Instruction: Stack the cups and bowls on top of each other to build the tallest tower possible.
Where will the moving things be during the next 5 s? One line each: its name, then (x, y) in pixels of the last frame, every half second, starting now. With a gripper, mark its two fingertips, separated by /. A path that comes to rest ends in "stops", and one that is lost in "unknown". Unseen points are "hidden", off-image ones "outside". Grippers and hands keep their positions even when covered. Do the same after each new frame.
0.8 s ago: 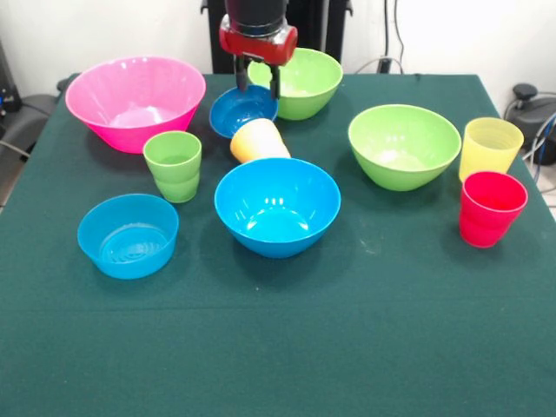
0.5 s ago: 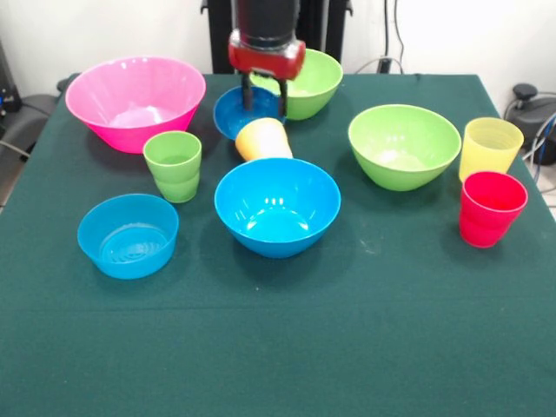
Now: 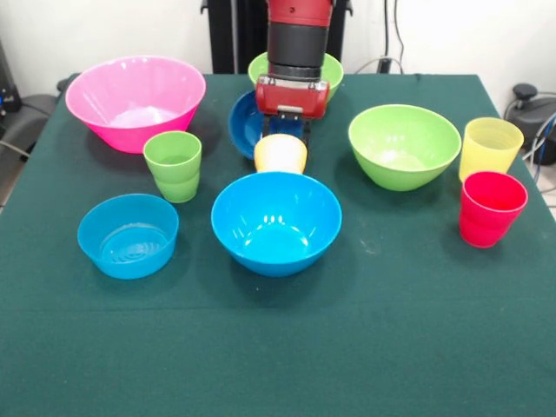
small blue bowl: (267, 126) (243, 127) (228, 129) (217, 132) (210, 133) (206, 134) (203, 135) (200, 136) stops
pale orange cup: (280, 162) (256, 168) (248, 168) (241, 168) (236, 169) (232, 170) (230, 171) (228, 172) stops
large pink bowl: (135, 103) (135, 103) (135, 103) (133, 103) (129, 103) (127, 102) stops
green cup: (174, 166) (174, 166) (174, 166) (174, 166) (169, 168) (166, 170) (165, 171) (163, 172) stops
gripper: (300, 160)/(274, 157) (278, 159)/(251, 157) (262, 163)/(235, 160) (252, 167)/(225, 163) (245, 169)/(217, 165) (241, 169)/(214, 166) (241, 169)/(213, 167) (237, 170)/(209, 168) stops

